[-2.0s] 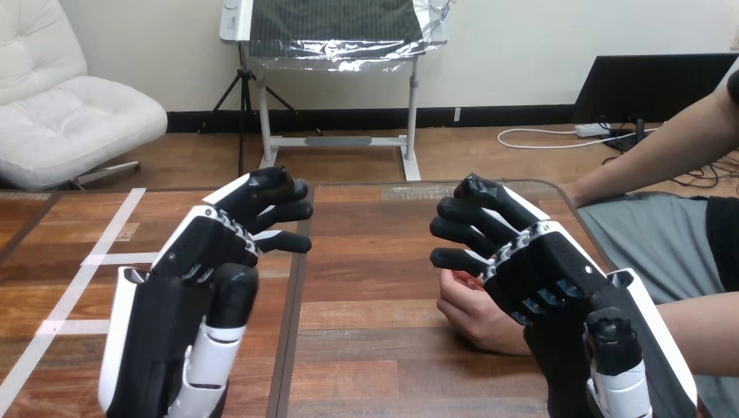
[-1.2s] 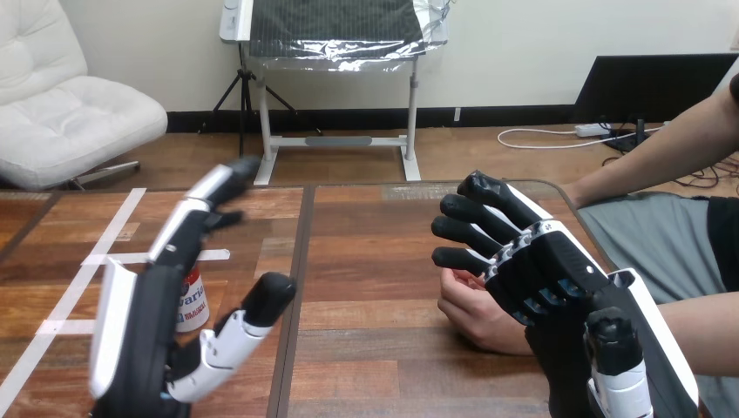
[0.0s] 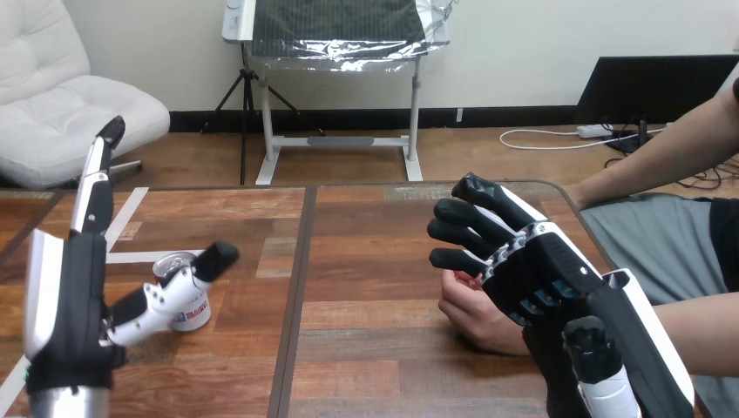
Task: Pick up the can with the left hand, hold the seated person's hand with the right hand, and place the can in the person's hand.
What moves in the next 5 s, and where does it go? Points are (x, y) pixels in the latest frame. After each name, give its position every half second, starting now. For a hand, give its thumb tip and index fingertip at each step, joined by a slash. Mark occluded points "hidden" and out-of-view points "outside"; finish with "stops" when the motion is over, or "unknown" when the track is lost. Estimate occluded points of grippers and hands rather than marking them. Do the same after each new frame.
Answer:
left robot hand: (231, 249)/(120, 119) (206, 240)/(100, 139) (198, 237)/(100, 145) (191, 233)/(100, 152) (192, 233)/(105, 162) (203, 245)/(126, 181) (214, 256)/(150, 194) (225, 264)/(163, 204) (228, 276)/(162, 217) (230, 284)/(160, 224) (233, 289)/(168, 225)
right robot hand: (581, 324)/(460, 182) (581, 323)/(462, 182) (580, 325)/(461, 183) (580, 327)/(460, 184) (581, 328)/(460, 185) (583, 327)/(460, 185) (591, 329)/(458, 187) (606, 331)/(455, 191) (611, 337)/(453, 192) (617, 341)/(453, 192) (621, 344)/(452, 191)

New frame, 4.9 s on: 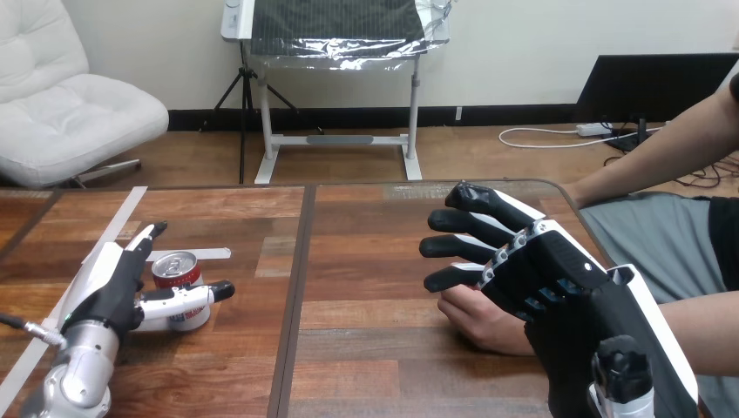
left robot hand: (232, 289)/(165, 225) (237, 292)/(181, 224) (226, 302)/(180, 238) (219, 310)/(183, 249) (214, 315)/(179, 253) (212, 313)/(178, 254) (212, 311)/(179, 254) (212, 305)/(181, 253) (213, 300)/(186, 252) (216, 298)/(190, 253) (220, 297)/(192, 256)

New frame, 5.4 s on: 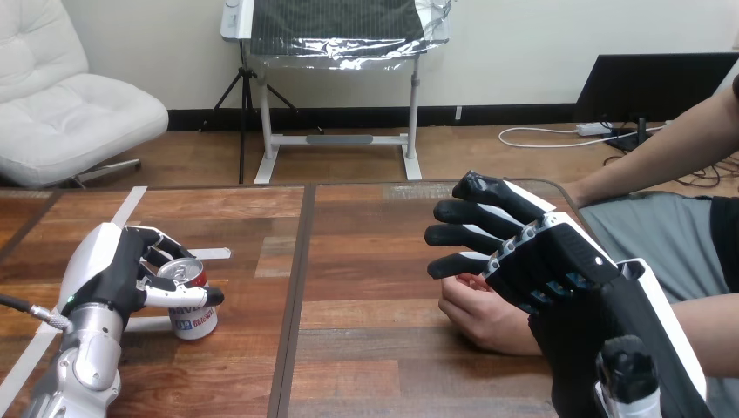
red and white drink can: (188, 298) (188, 298) (188, 299) (197, 292) (210, 279) (223, 260) (229, 242) (230, 227) stops
left robot hand: (223, 297)/(194, 259) (223, 297)/(194, 259) (224, 298)/(195, 259) (232, 292)/(203, 250) (245, 281)/(215, 236) (259, 267)/(231, 218) (266, 252)/(238, 199) (269, 239)/(239, 183) (271, 237)/(241, 178) stops
right robot hand: (627, 344)/(460, 182) (622, 342)/(461, 181) (624, 341)/(461, 180) (561, 334)/(460, 177) (528, 310)/(480, 166) (517, 278)/(508, 150) (514, 263)/(525, 148) (522, 268)/(539, 160) (539, 285)/(553, 171) (553, 300)/(562, 182) (553, 311)/(556, 196)

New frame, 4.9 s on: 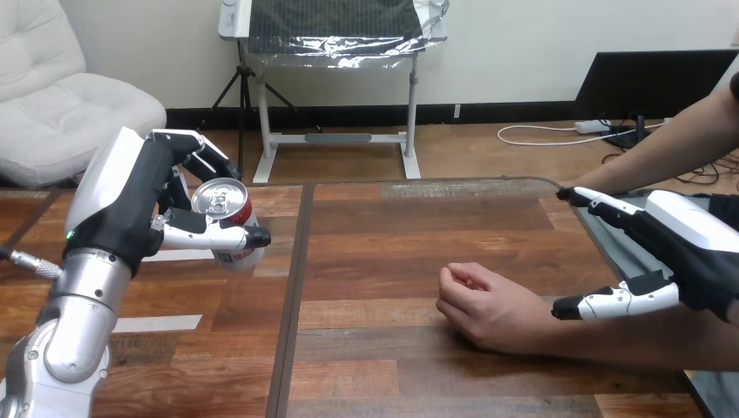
right robot hand: (553, 309)/(558, 194) (551, 321)/(548, 206) (549, 348)/(537, 237) (549, 375)/(528, 269) (550, 377)/(527, 272) (552, 377)/(527, 273) (557, 372)/(532, 270) (562, 369)/(538, 268) (566, 370)/(542, 272) (570, 373)/(546, 278) (576, 378)/(549, 287)

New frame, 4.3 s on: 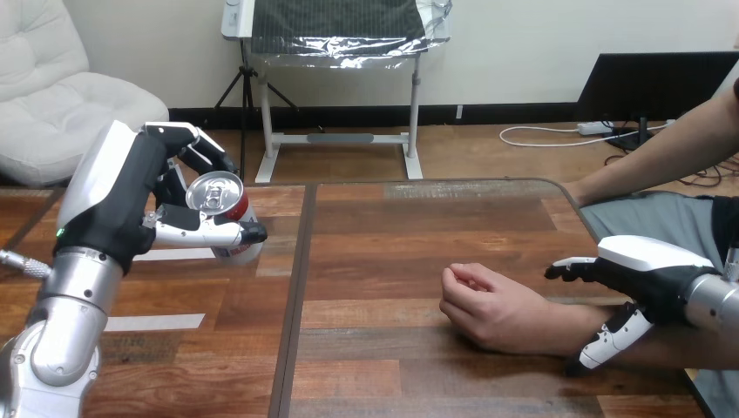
red and white drink can: (225, 217) (223, 217) (221, 217) (218, 217) (218, 217) (218, 216) (218, 216) (221, 214) (222, 214) (229, 215) (241, 221)
left robot hand: (266, 233)/(236, 171) (263, 233)/(233, 171) (261, 232)/(230, 170) (259, 232)/(227, 170) (259, 232)/(227, 169) (259, 232)/(227, 169) (259, 231)/(227, 169) (262, 230)/(231, 167) (263, 230)/(232, 166) (270, 232)/(239, 168) (281, 237)/(251, 173)
right robot hand: (568, 371)/(545, 274) (574, 376)/(548, 283) (580, 381)/(551, 293) (585, 387)/(554, 303) (583, 387)/(556, 304) (580, 387)/(558, 305) (575, 387)/(558, 306) (575, 384)/(558, 305) (573, 381)/(559, 304) (570, 375)/(557, 301) (566, 369)/(555, 295)
person's hand: (453, 266)/(447, 271) (453, 266)/(447, 271) (453, 266)/(448, 271) (454, 267)/(448, 271) (452, 267)/(447, 272) (451, 268)/(445, 273) (449, 269)/(444, 275) (447, 271)/(442, 276) (446, 271)/(440, 277) (448, 264)/(426, 282) (452, 252)/(410, 286)

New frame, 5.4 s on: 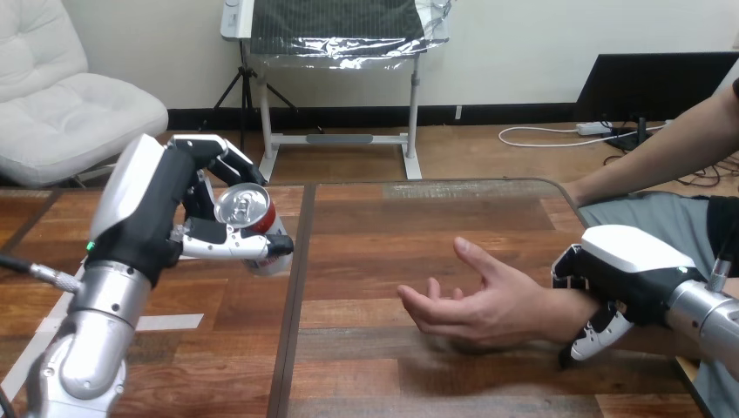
red and white drink can: (255, 230) (267, 240) (283, 244) (301, 236) (319, 228) (337, 224) (357, 225) (374, 224) (379, 217) (384, 219) (390, 219)
left robot hand: (292, 245)/(264, 182) (304, 255)/(276, 194) (319, 256)/(292, 197) (337, 248)/(309, 191) (354, 238)/(325, 183) (371, 233)/(343, 179) (390, 233)/(362, 182) (409, 233)/(381, 184) (416, 227)/(388, 180) (421, 227)/(392, 182) (427, 226)/(398, 182)
right robot hand: (562, 364)/(554, 289) (558, 351)/(553, 278) (552, 345)/(548, 272) (546, 340)/(544, 270) (534, 337)/(533, 266) (518, 334)/(515, 263) (502, 329)/(500, 258) (491, 324)/(490, 254) (490, 322)/(490, 253) (491, 323)/(493, 255) (494, 326)/(495, 257)
person's hand: (457, 240)/(400, 289) (455, 227)/(386, 290) (450, 224)/(379, 292) (443, 222)/(370, 299) (431, 218)/(355, 302) (417, 209)/(339, 298) (404, 197)/(333, 277) (395, 190)/(349, 253) (398, 187)/(353, 245) (402, 188)/(358, 246) (408, 189)/(364, 247)

